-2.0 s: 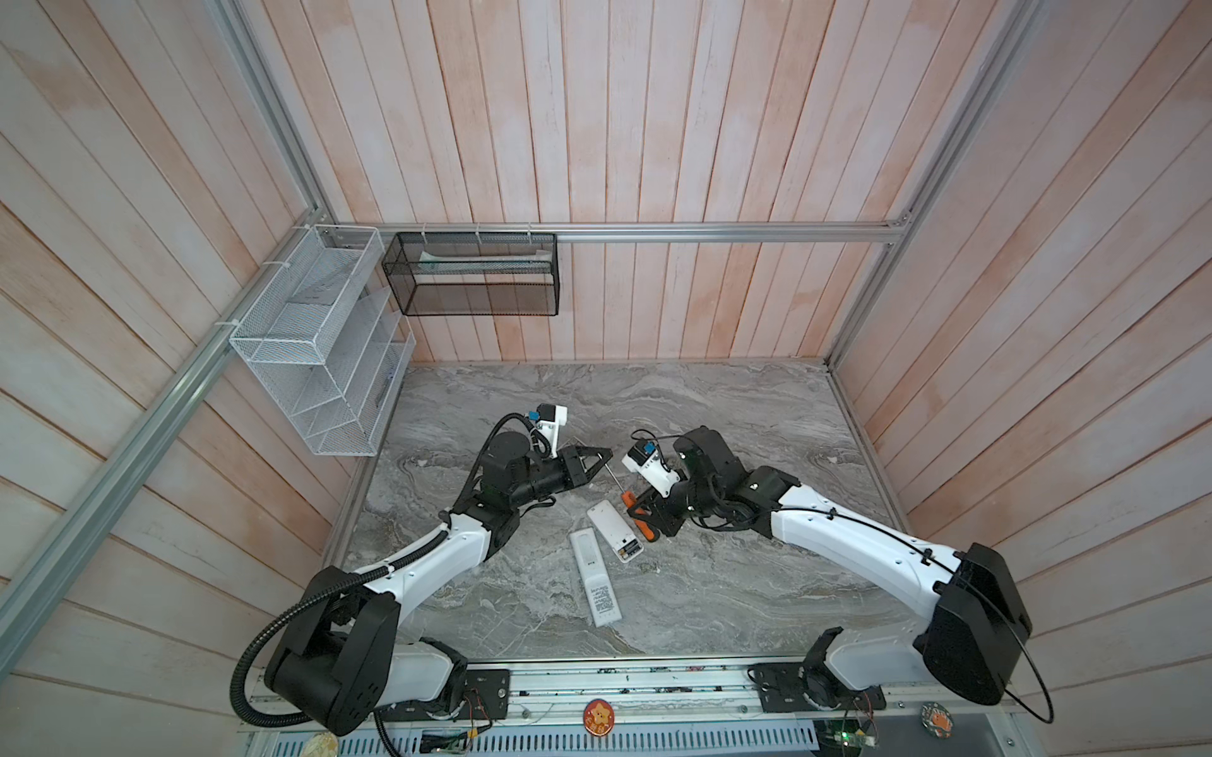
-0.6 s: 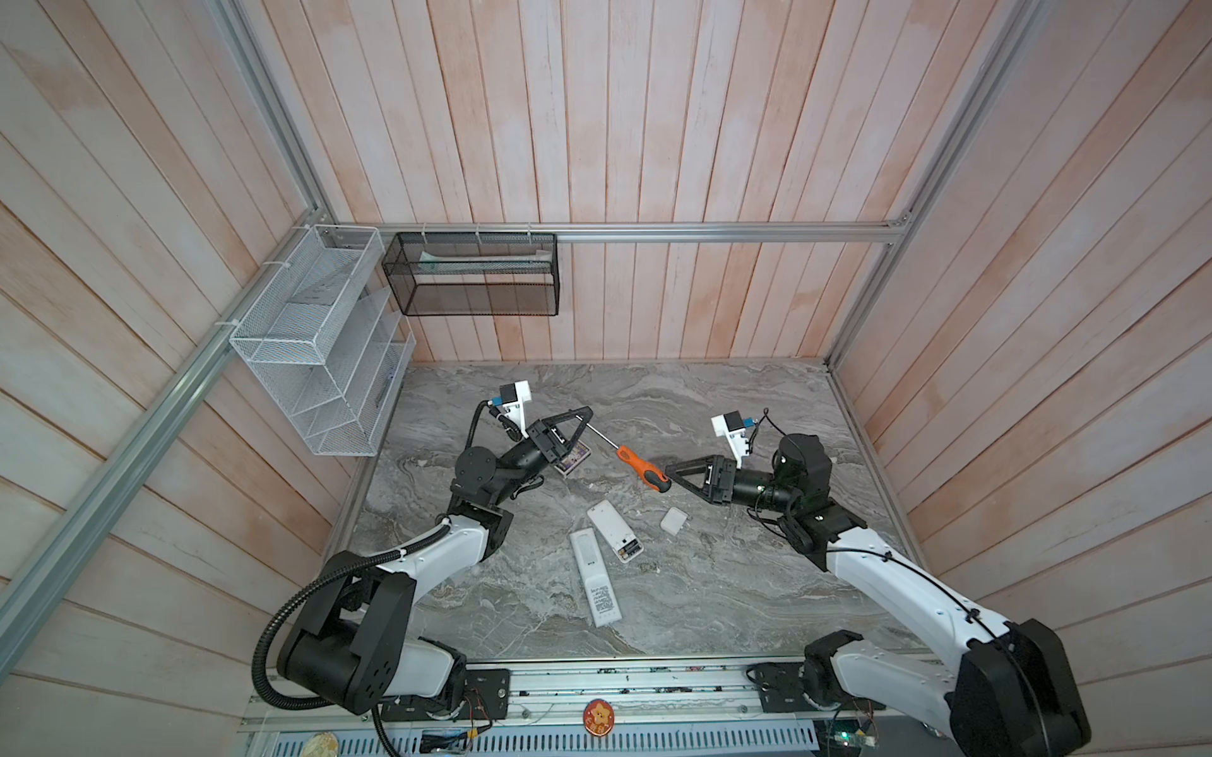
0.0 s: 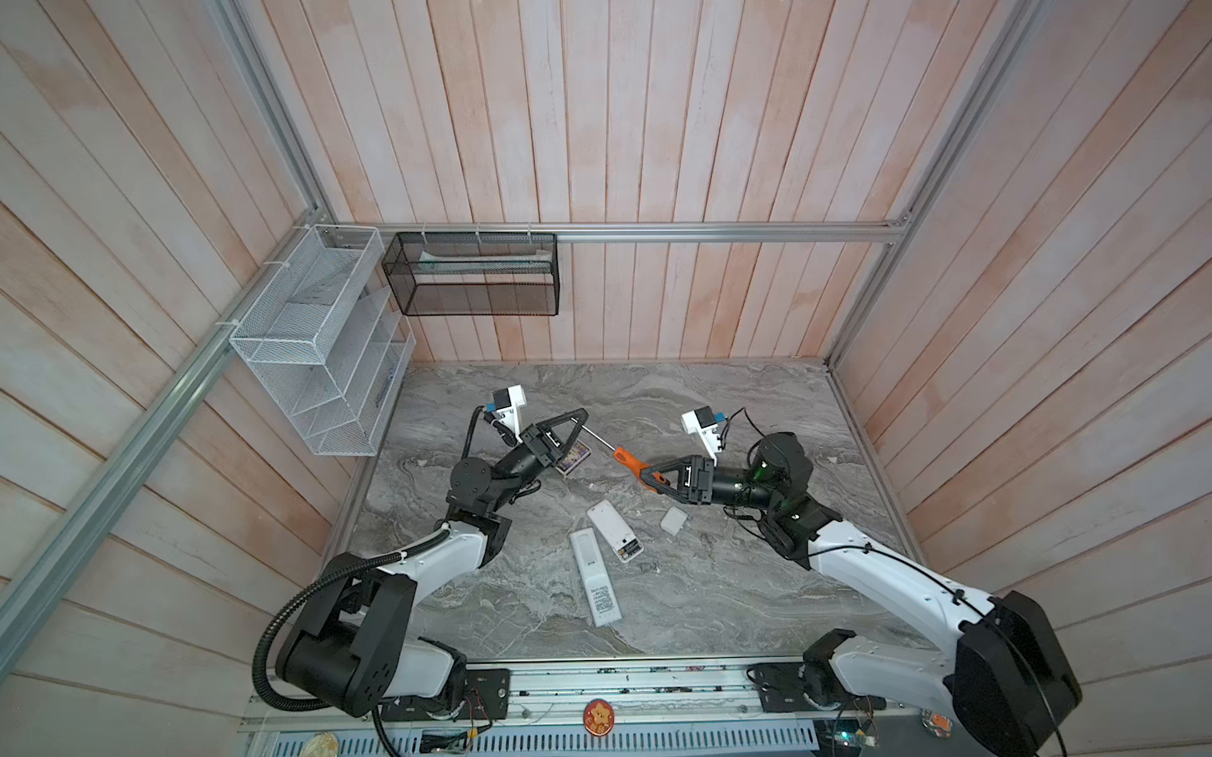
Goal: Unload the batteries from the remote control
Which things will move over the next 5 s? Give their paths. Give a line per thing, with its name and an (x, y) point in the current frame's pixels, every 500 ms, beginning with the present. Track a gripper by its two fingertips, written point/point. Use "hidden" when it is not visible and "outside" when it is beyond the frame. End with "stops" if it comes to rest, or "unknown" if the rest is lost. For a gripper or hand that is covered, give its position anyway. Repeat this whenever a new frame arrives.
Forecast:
orange-handled screwdriver: (633, 462) (625, 460) (622, 459) (620, 458) (636, 459) (665, 461) (692, 496) (684, 553) (673, 577) (671, 567) (681, 548)
small black battery: (625, 549) (625, 549) (625, 549) (625, 549) (625, 549) (625, 549) (625, 549) (625, 549) (625, 549) (628, 544) (640, 525)
robot's left gripper: (584, 411)/(584, 411) (576, 413)/(576, 412) (569, 421)/(569, 420) (569, 420)/(569, 419) (551, 433)/(552, 420) (538, 457)/(561, 440) (595, 508)/(632, 519) (584, 501)/(623, 510) stops
robot's right gripper: (641, 473)/(642, 477) (631, 468)/(633, 472) (620, 463)/(622, 467) (620, 462)/(621, 464) (630, 461)/(633, 463) (658, 463)/(666, 463) (702, 492)/(712, 492) (685, 572)/(692, 570) (673, 587)/(681, 587) (671, 574)/(680, 574) (680, 552)/(689, 552)

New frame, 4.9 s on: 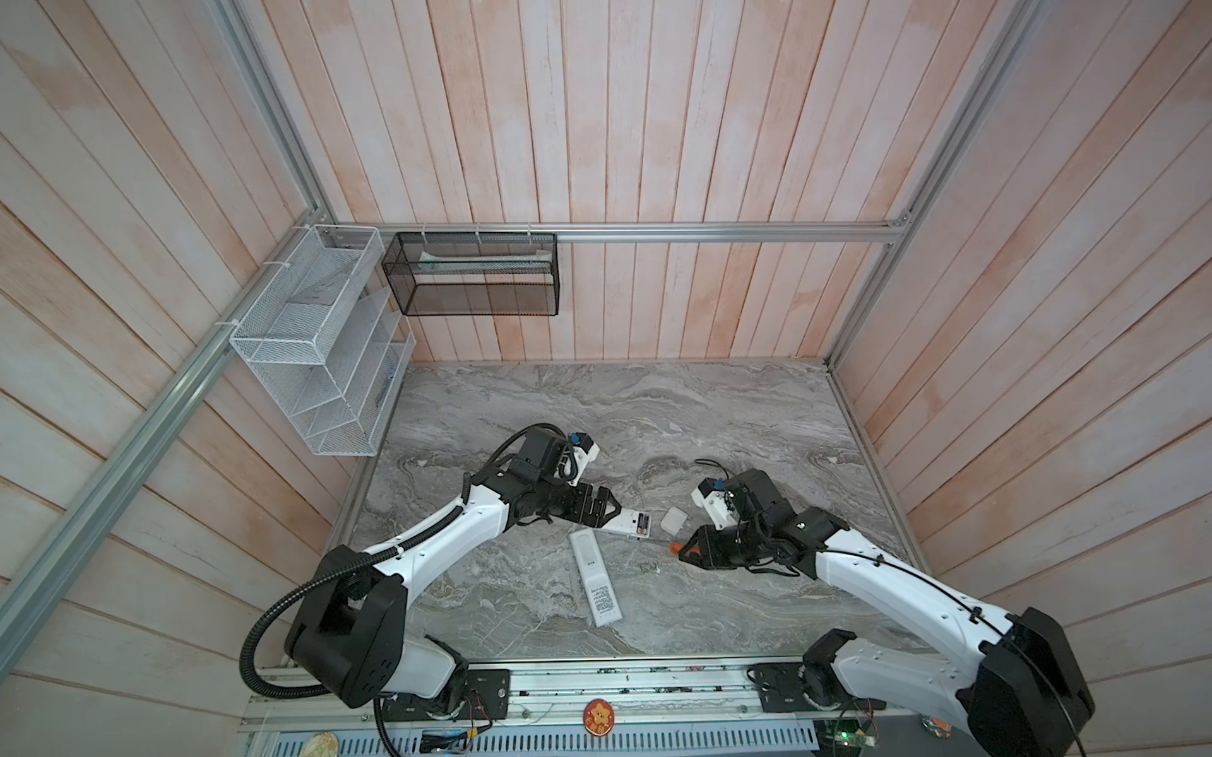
orange-handled screwdriver: (680, 551) (686, 539) (699, 507) (705, 501) (702, 506) (701, 507) (701, 507) (695, 513) stops
robot's left gripper: (583, 500)/(620, 511) (596, 498)/(621, 537) (597, 491)/(607, 536) (604, 486)/(608, 532) (603, 494)/(606, 537) (606, 496)/(607, 532) (610, 504)/(610, 528) stops
robot's right gripper: (680, 555)/(689, 555) (687, 545)/(696, 543) (699, 493)/(708, 488) (715, 512)/(721, 502) (707, 516)/(712, 506) stops

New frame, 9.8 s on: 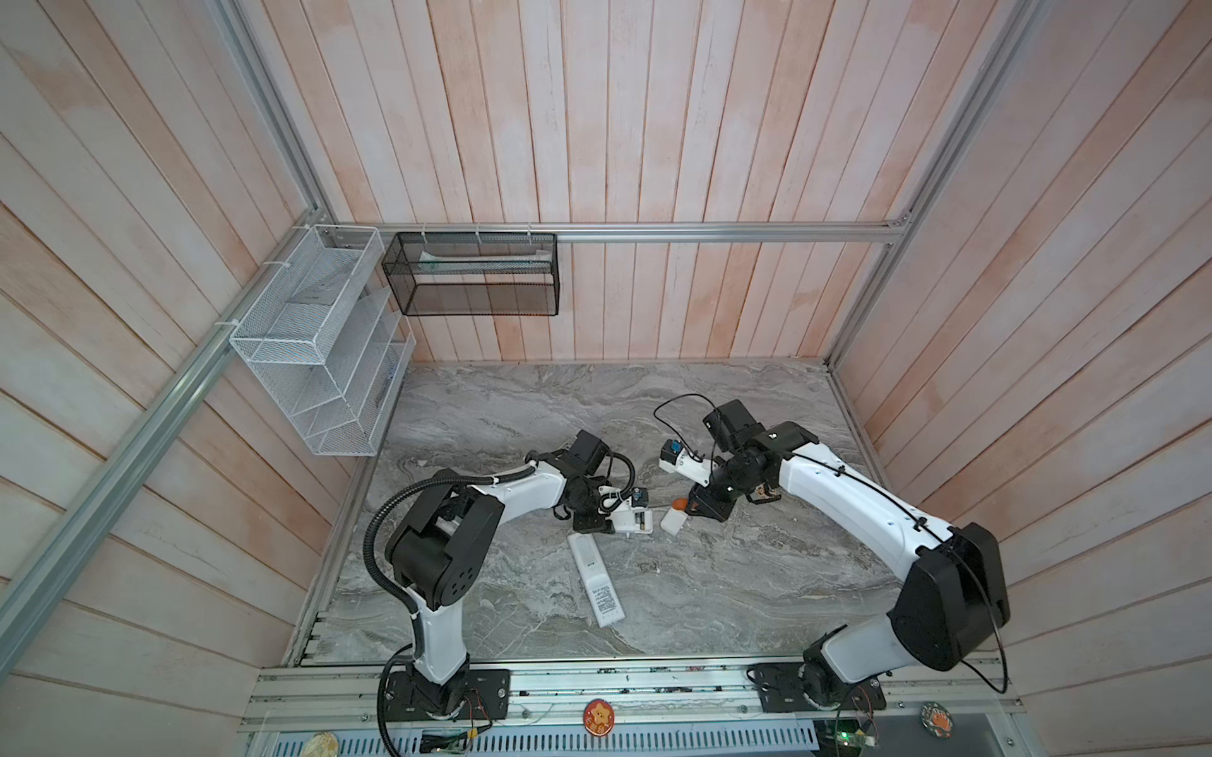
small black battery: (640, 524) (640, 524) (641, 526) (642, 528) (642, 531) (653, 535) (668, 547) (670, 564) (670, 582) (669, 603) (666, 628)

